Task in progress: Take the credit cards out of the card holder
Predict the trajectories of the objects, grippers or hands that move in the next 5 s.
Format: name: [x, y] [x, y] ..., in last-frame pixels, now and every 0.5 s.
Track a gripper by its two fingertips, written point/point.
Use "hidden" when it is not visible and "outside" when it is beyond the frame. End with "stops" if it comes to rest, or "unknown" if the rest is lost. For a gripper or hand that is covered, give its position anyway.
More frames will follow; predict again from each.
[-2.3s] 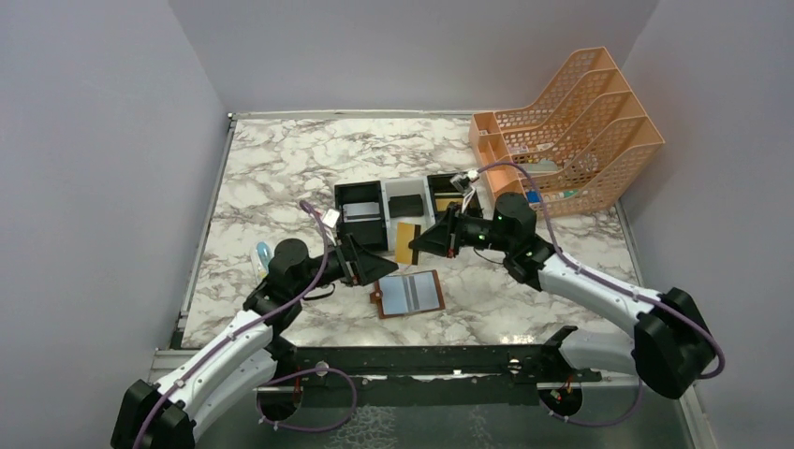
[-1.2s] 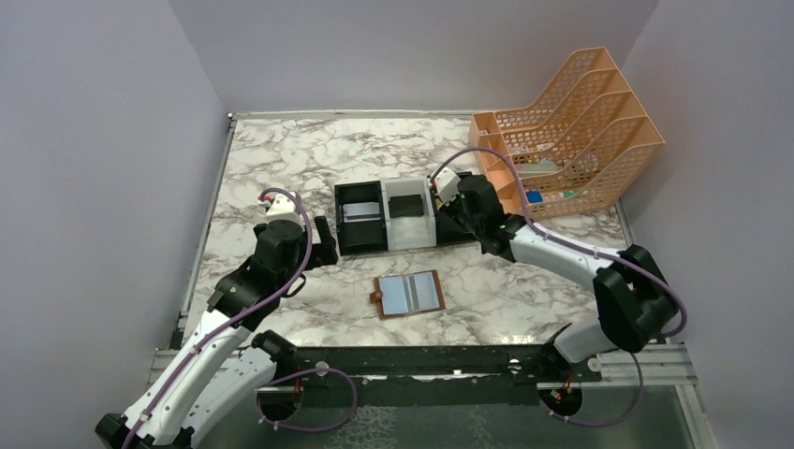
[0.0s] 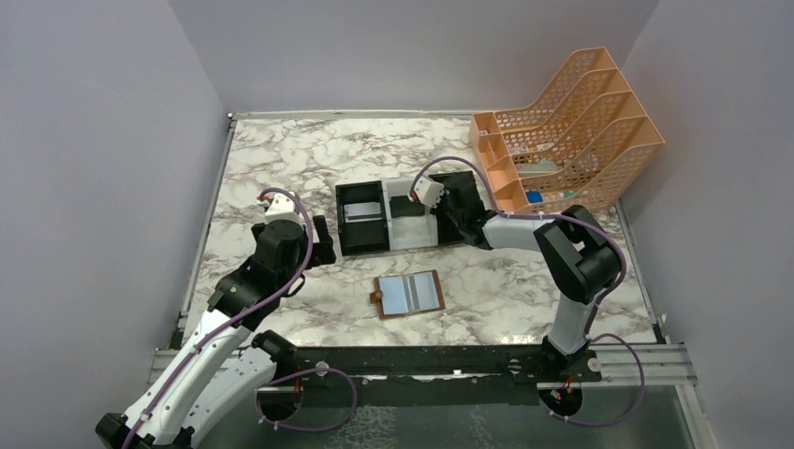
robot's left gripper: [293, 244]/[331, 239] [293, 244]/[331, 239] [293, 244]/[331, 239] [294, 244]/[332, 240] [295, 245]/[332, 240] [295, 245]/[333, 241] [295, 245]/[333, 241] [295, 245]/[333, 241] [295, 245]/[333, 241] [302, 245]/[339, 241] [357, 275]/[385, 276]
robot's right gripper: [451, 194]/[451, 194] [448, 198]/[450, 193] [444, 204]/[447, 195] [439, 198]/[446, 189] [439, 220]/[442, 219] [440, 220]/[443, 220] [445, 215]/[448, 215] [444, 208]/[447, 208] [443, 197]/[454, 196] [434, 239]/[447, 237] [423, 276]/[433, 275]

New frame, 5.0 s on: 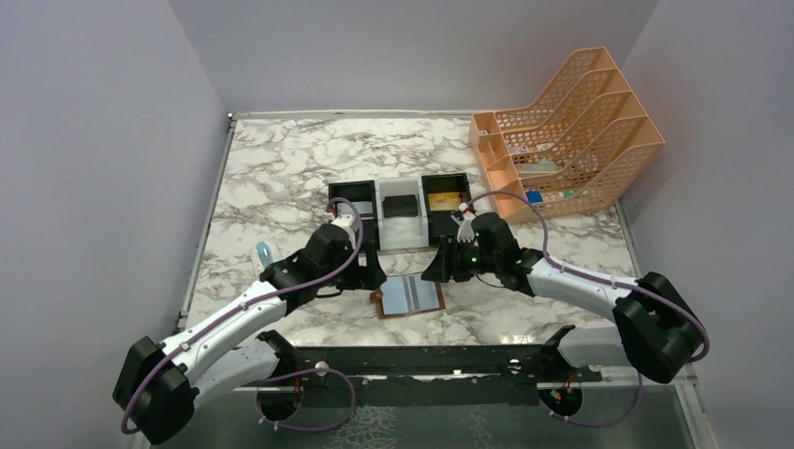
robot's left gripper: [359, 277]/[386, 278] [369, 292]/[391, 293] [371, 299]/[385, 300] stops
robot's right gripper: [423, 277]/[432, 277] [421, 289]/[428, 289] [423, 289]/[430, 289] [422, 290]/[426, 290] [420, 289]/[424, 290] [416, 286]/[420, 287] [403, 281]/[406, 281] [409, 272]/[416, 271] [427, 287]/[436, 286] [427, 285]/[436, 285] [421, 288]/[429, 288]

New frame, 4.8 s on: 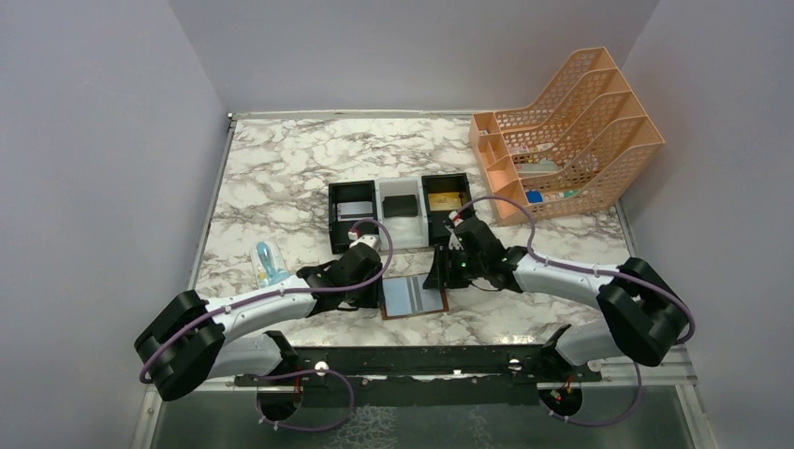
robot's right gripper: [424, 286]/[434, 286] [418, 291]/[426, 291] [412, 288]/[419, 289] [425, 288]/[434, 288] [430, 288]/[440, 288] [427, 290]/[436, 290] [424, 290]/[432, 290] [424, 286]/[431, 286] [422, 287]/[429, 286] [413, 288]/[419, 287] [411, 289]/[416, 288]

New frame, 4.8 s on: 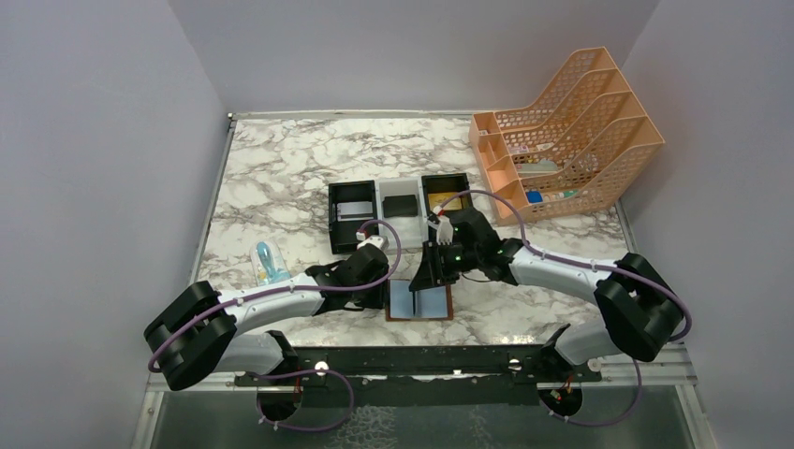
robot's left gripper: [382, 300]/[390, 301] [383, 301]/[390, 302] [379, 301]/[387, 301] [385, 291]/[392, 291] [388, 292]/[401, 292] [398, 302]/[408, 302] [395, 307]/[402, 307] stops
robot's right gripper: [410, 289]/[415, 288] [423, 288]/[429, 288] [430, 279]/[439, 278] [408, 290]/[416, 290] [412, 299]/[418, 299] stops

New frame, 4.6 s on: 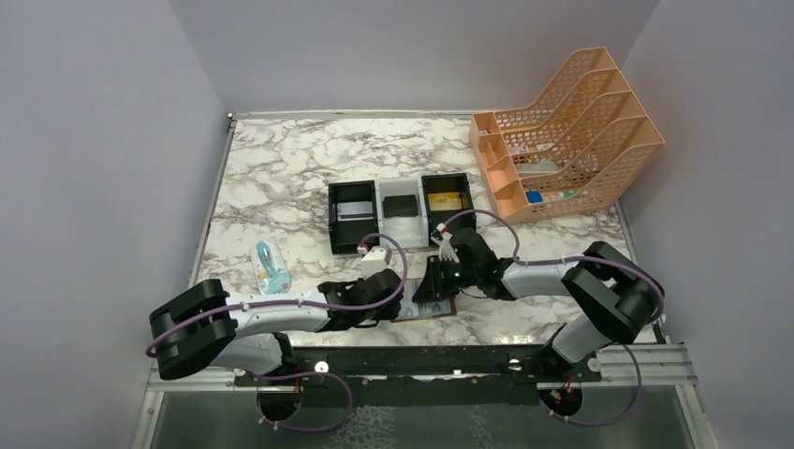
silver credit card: [411, 299] [412, 299] [414, 300] [416, 300] [423, 299] [428, 299] stops
robot's left gripper: [395, 307]/[400, 307] [395, 307]/[399, 307] [395, 307]/[399, 307] [393, 308]/[398, 308] [406, 302]/[415, 303] [420, 301]/[428, 302] [418, 301]/[425, 302] [413, 302]/[419, 302] stops
robot's right gripper: [414, 299]/[416, 299] [416, 298]/[416, 298] [423, 301]/[423, 301] [427, 299]/[427, 299] [430, 301]/[430, 301] [430, 301]/[430, 301] [431, 302]/[431, 302] [434, 300]/[434, 300] [438, 300]/[438, 300] [432, 301]/[433, 301] [440, 297]/[440, 297]

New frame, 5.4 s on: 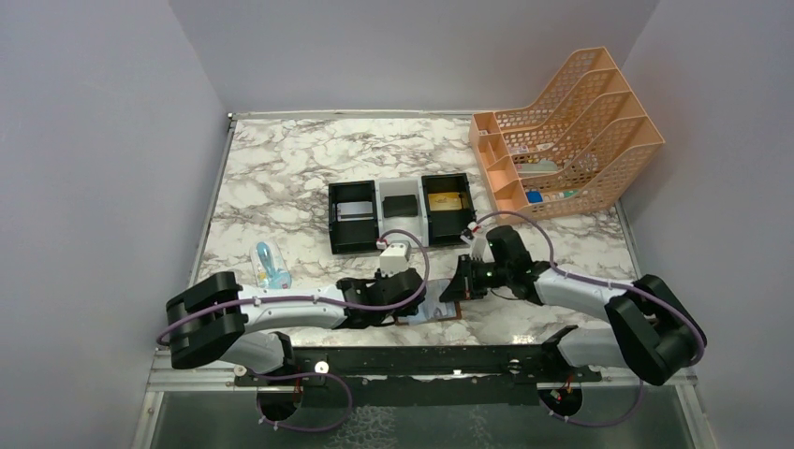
silver credit card: [433, 296] [433, 296] [433, 296] [433, 296] [435, 286] [444, 268] [454, 258] [449, 251] [436, 233] [392, 223] [352, 216]
robot's left gripper: [407, 300]/[419, 300] [419, 304]/[423, 304] [419, 305]/[421, 305] [418, 305]/[421, 305] [416, 306]/[418, 306] [407, 305]/[414, 305] [423, 302]/[438, 304] [402, 300]/[425, 302] [348, 252]/[383, 248] [292, 237]/[329, 228] [258, 240]/[294, 223]
robot's right gripper: [440, 300]/[440, 300] [436, 300]/[436, 300] [433, 301]/[434, 301] [430, 299]/[430, 299] [429, 301]/[429, 301] [444, 273]/[444, 273] [454, 259]/[454, 259] [453, 256]/[453, 256] [441, 234]/[441, 234] [404, 225]/[404, 225] [357, 208]/[357, 208]

